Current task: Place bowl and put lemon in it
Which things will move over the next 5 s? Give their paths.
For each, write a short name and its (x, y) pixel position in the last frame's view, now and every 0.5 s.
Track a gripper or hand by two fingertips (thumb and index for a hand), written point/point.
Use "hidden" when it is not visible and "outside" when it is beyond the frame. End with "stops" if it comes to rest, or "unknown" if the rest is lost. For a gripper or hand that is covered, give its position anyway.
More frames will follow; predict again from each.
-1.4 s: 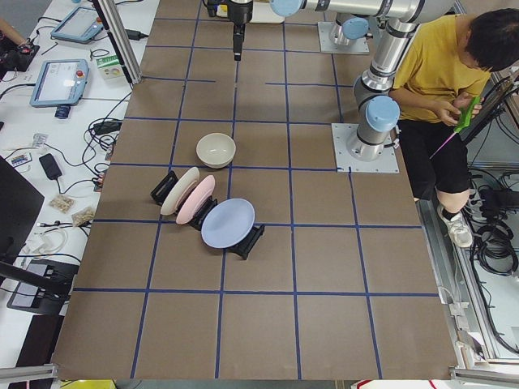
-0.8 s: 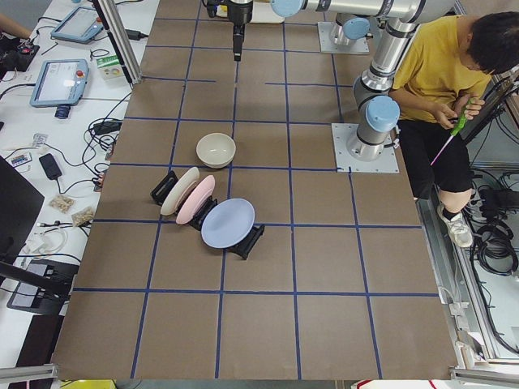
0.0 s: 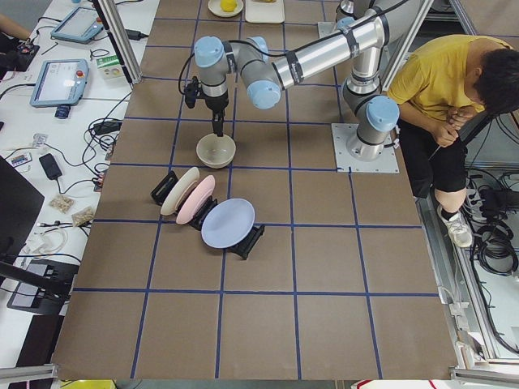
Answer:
cream bowl: (216, 150) (216, 150) (216, 150) (216, 150) (216, 148) (215, 130) (214, 112) (214, 95) (220, 87) (226, 78) (229, 75)
yellow lemon: (229, 5) (229, 5) (229, 5) (229, 5) (229, 5) hidden hidden hidden hidden (237, 11) (236, 24)
thin rod tool with green handle: (443, 141) (446, 170) (448, 190) stops
right gripper: (218, 137)/(219, 130) (217, 155)/(217, 148) (215, 167)/(216, 160) (215, 166)/(215, 162) (214, 164)/(214, 161) (213, 146)/(213, 143) (212, 129)/(212, 126) (211, 112)/(212, 109) (217, 101)/(218, 98) (223, 91)/(224, 88) (225, 84)/(225, 79)
left gripper: outside outside outside outside (225, 11)/(227, 3) outside outside outside outside (233, 15)/(234, 9) (232, 28)/(233, 21)
hand on the left: (457, 135)/(453, 143) (468, 156)/(464, 165) (474, 169)/(471, 179) (474, 170)/(471, 180) (474, 170)/(470, 180) (474, 171)/(470, 181) stops
hand on the right: (454, 111)/(459, 114) (461, 134)/(465, 138) (465, 150)/(469, 155) (464, 154)/(469, 158) (463, 156)/(468, 160) outside outside outside outside outside outside

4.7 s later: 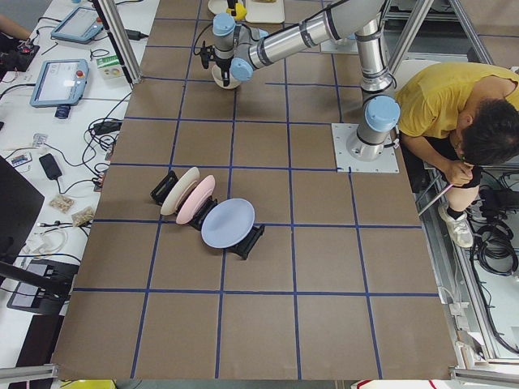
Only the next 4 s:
yellow lemon: (237, 11) (235, 33) (233, 51) (231, 62) (230, 72) stops
right gripper: (225, 87)/(226, 83) (224, 81)/(225, 77) (226, 75)/(226, 69) (234, 67)/(234, 62) (242, 59)/(242, 54) (243, 57)/(243, 52) stops
left gripper: (233, 15)/(234, 9) (231, 37)/(232, 30) (229, 55)/(231, 48) (227, 66)/(229, 58) (226, 76)/(228, 69) (224, 78)/(227, 70) (223, 64)/(225, 56) (220, 32)/(222, 25) (218, 8)/(220, 2)

